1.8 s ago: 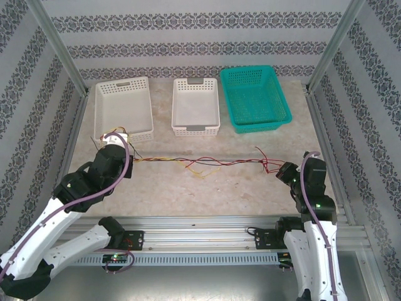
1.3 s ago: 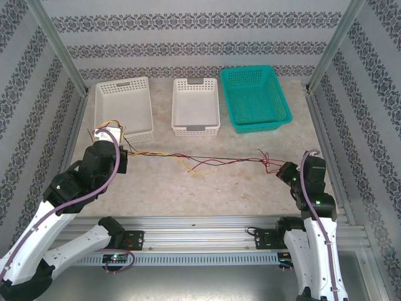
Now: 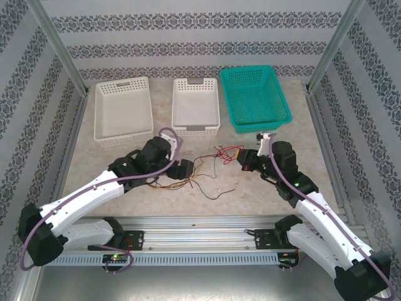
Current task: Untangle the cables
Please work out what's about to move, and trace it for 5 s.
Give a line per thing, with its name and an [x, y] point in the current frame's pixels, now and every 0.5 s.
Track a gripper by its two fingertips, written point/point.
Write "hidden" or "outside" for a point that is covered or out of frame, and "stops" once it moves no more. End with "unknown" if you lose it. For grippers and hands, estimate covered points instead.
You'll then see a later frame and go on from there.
red cable: [219, 156] [218, 156] [216, 156] [215, 157] [211, 161] [208, 166] [209, 168] [206, 165] [209, 159] [205, 158] [199, 158]
red cable: [227, 154] [223, 155] [221, 156] [219, 157] [215, 160] [214, 164] [214, 167] [212, 163] [217, 158] [212, 155] [203, 151]
black cable: [198, 189] [198, 189] [198, 189] [198, 189] [198, 189] [199, 190] [198, 195] stops
black cable: [187, 173] [183, 173] [181, 172] [181, 172] [179, 173] [178, 174] [180, 174] [180, 174] [182, 176] stops
robot's left gripper: [174, 160]/[191, 165] [187, 162]/[201, 170] [194, 165]/[197, 166] [192, 165]/[201, 173] [195, 169]/[203, 178] [181, 165]/[193, 179] [186, 170]/[195, 181] [192, 177]/[192, 177] [192, 170]/[192, 171] [195, 158]/[195, 158] [194, 160]/[194, 160]
robot's right gripper: [236, 152]/[236, 152] [229, 152]/[229, 152] [227, 153]/[227, 153] [226, 153]/[226, 153] [220, 158]/[220, 158] [220, 161]/[220, 161] [218, 165]/[218, 165] [218, 160]/[218, 160] [222, 155]/[229, 154] [232, 159]/[240, 156] [215, 171]/[223, 167]

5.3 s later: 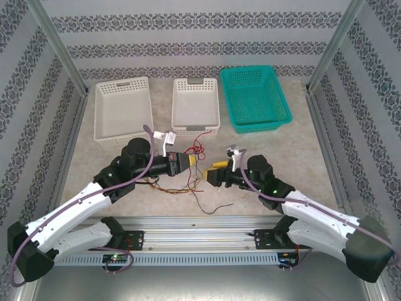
red cable: [195, 158] [195, 158] [187, 158] [169, 157] [162, 158] [165, 157] [172, 157] [176, 157] [176, 158] [175, 161] [174, 162]
red cable: [198, 149] [198, 149] [189, 148] [172, 149] [166, 152] [170, 154] [177, 154] [180, 152] [179, 150] [179, 154] [180, 156]
red cable: [165, 181] [165, 181] [164, 181] [174, 177] [181, 175] [185, 174] stops
black cable: [198, 198] [198, 198] [198, 198] [206, 191] [213, 187] [217, 187] stops
black cable: [184, 177] [184, 177] [187, 175] [199, 168] [208, 165] [214, 164] [218, 164] stops
yellow cable: [179, 184] [178, 184] [178, 183] [190, 180] [197, 178] stops
robot's left gripper: [194, 159]/[194, 159] [195, 156]/[195, 156] [191, 156]/[191, 156] [164, 149]/[164, 149] [154, 150]/[154, 150] [163, 154]/[163, 154] [170, 152]/[170, 152] [174, 153]/[174, 153] [175, 154]/[175, 154] [174, 157]/[175, 157] [175, 158]/[175, 158]
robot's right gripper: [204, 171]/[213, 166] [194, 172]/[202, 165] [197, 166]/[198, 166] [225, 155]/[225, 155] [243, 159]/[243, 160] [235, 145]/[247, 145] [198, 160]/[208, 154] [183, 162]/[192, 154] [184, 155]/[189, 151] [188, 152]/[196, 145] [184, 162]/[191, 154]

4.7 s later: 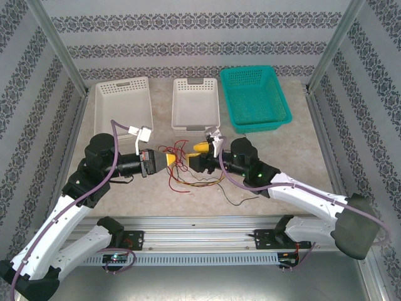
red cable: [174, 162] [174, 162] [175, 162] [166, 162] [155, 160] [154, 156] [171, 124] [197, 99] [218, 101] [238, 108] [238, 119]
red cable: [179, 156] [180, 156] [180, 156] [200, 151] [225, 145] [242, 143] [248, 147] [249, 154] [250, 157] [251, 159] [256, 156]
black cable: [221, 165] [221, 165] [221, 165] [220, 165] [220, 164] [224, 166] [228, 165] [229, 165] stops
robot's left gripper: [175, 157]/[175, 157] [175, 158]/[175, 158] [175, 158]/[175, 158] [173, 161]/[173, 161] [154, 163]/[154, 163] [148, 160]/[148, 160] [169, 117]/[169, 117] [195, 87]/[195, 87] [243, 73]/[243, 73] [245, 101]/[250, 100] [243, 80]/[258, 79]
robot's right gripper: [186, 156]/[194, 148] [183, 162]/[190, 155] [184, 161]/[188, 156] [194, 152]/[194, 152] [232, 149]/[232, 149] [246, 151]/[246, 151] [250, 157]/[250, 157] [249, 165]/[249, 165] [251, 169]/[251, 169] [251, 170]/[251, 170] [258, 167]/[258, 167]

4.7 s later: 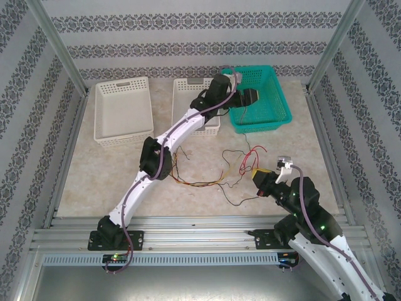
red cable: [246, 111] [234, 124] [236, 130] stops
red cable: [251, 159] [259, 154] [257, 151] [255, 150] [253, 149] [251, 148] [250, 148] [250, 148] [249, 147] [261, 151] [263, 148]
red cable: [186, 174] [186, 174] [186, 174] [186, 174] [186, 174] [186, 174] [186, 174] [186, 174] [186, 174] [180, 172] [182, 165]
black cable: [217, 189] [217, 189] [217, 189] [217, 189] [217, 189] [217, 189] [217, 189] [217, 189] [217, 189] [202, 198] [197, 184]
black cable: [231, 165] [231, 163] [231, 163] [231, 163] [231, 163] [231, 163] [230, 163] [229, 163] [229, 163] [218, 168] [202, 152]
yellow cable: [201, 176] [201, 176] [201, 176] [201, 176] [201, 176] [201, 176] [201, 176] [201, 176] [201, 176] [189, 174] [182, 164]
robot's left gripper: [245, 97]/[256, 95] [227, 85]/[242, 88] [206, 133]/[217, 140] [230, 171]/[239, 180] [235, 175]/[243, 184] [239, 171]/[243, 177] [228, 161]/[236, 178] [228, 166]/[237, 181] [234, 173]/[234, 173] [210, 164]/[210, 164] [195, 137]/[195, 137]
robot's right gripper: [253, 170]/[253, 170] [259, 164]/[259, 164] [258, 162]/[258, 162] [257, 161]/[257, 161] [254, 159]/[254, 159] [252, 160]/[252, 160] [251, 160]/[251, 160] [246, 160]/[246, 160] [249, 160]/[249, 160] [261, 162]/[261, 162] [264, 160]/[264, 160]

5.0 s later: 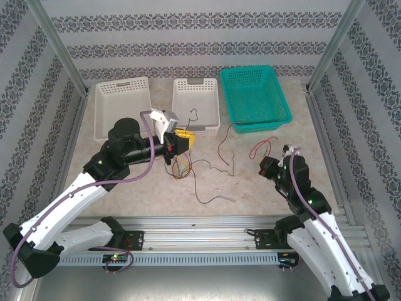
red cable: [236, 130] [236, 130] [236, 130] [236, 130] [236, 131] [235, 131] [234, 126] [241, 111] [248, 106] [249, 113] [249, 113]
red cable: [263, 148] [251, 105] [244, 104] [245, 114] stops
red cable: [182, 165] [182, 169] [179, 175] [179, 175] [179, 175] [179, 175] [180, 175] [181, 176] [181, 176] [181, 176] [180, 172]
black cable: [197, 184] [196, 190] [187, 203] [191, 201] [192, 201] [191, 201] [192, 201] [193, 201] [193, 201] [193, 201] [193, 197]
black cable: [202, 152] [200, 157] [196, 167] [196, 167] [196, 167] [196, 168] [197, 168] [197, 168] [197, 168] [197, 168] [190, 164]
yellow cable: [182, 164] [180, 169] [177, 175] [178, 174] [178, 174] [178, 174] [179, 175] [180, 175] [180, 175] [180, 175] [178, 171]
robot's left gripper: [195, 137]/[195, 137] [188, 147]/[188, 147] [183, 152]/[183, 152] [181, 150]/[181, 150] [180, 150]/[180, 150] [180, 150]/[180, 150] [180, 151]/[180, 151] [181, 151]/[181, 151] [181, 151]/[181, 151] [181, 151]/[181, 151] [175, 143]/[175, 143]
robot's right gripper: [264, 159]/[264, 159] [255, 110]/[255, 110] [248, 102]/[254, 105] [236, 110]/[249, 115] [222, 140]/[234, 144] [223, 140]/[223, 140] [224, 126]/[224, 126] [244, 100]/[244, 100] [240, 93]/[240, 94] [241, 88]/[251, 94] [210, 150]/[221, 150]

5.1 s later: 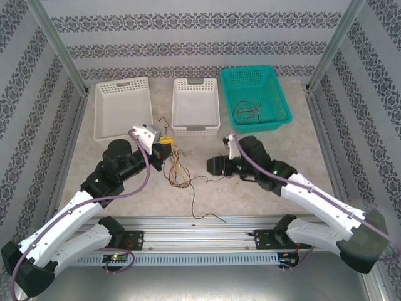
red cable: [180, 171] [177, 170] [180, 159] [200, 171] [221, 183] [181, 179] [141, 175] [125, 173] stops
black cable: [193, 196] [190, 194] [206, 177] [233, 175] [260, 172] [269, 167] [278, 163] [268, 146] [245, 120] [224, 100] [209, 102]
black cable: [189, 163] [183, 160] [171, 150] [165, 149] [159, 147] [142, 144] [126, 140] [121, 139] [125, 139] stops
yellow cable: [178, 171] [177, 169] [183, 160] [200, 174] [217, 188] [178, 188] [138, 187] [123, 187] stops
robot's left gripper: [173, 140]/[173, 140] [168, 136]/[168, 136] [160, 133]/[160, 133] [143, 128]/[143, 128] [125, 126]/[125, 126] [105, 126]/[105, 126] [95, 126]/[95, 126] [122, 124]/[122, 124] [128, 125]/[128, 125] stops
robot's right gripper: [206, 163]/[216, 162] [186, 194]/[195, 189] [207, 175]/[207, 175] [260, 162]/[260, 162] [281, 164]/[281, 164] [294, 167]/[294, 167] [298, 167]/[298, 167] [284, 135]/[284, 135] [248, 107]/[248, 107] [221, 76]/[221, 76] [207, 83]/[207, 83]

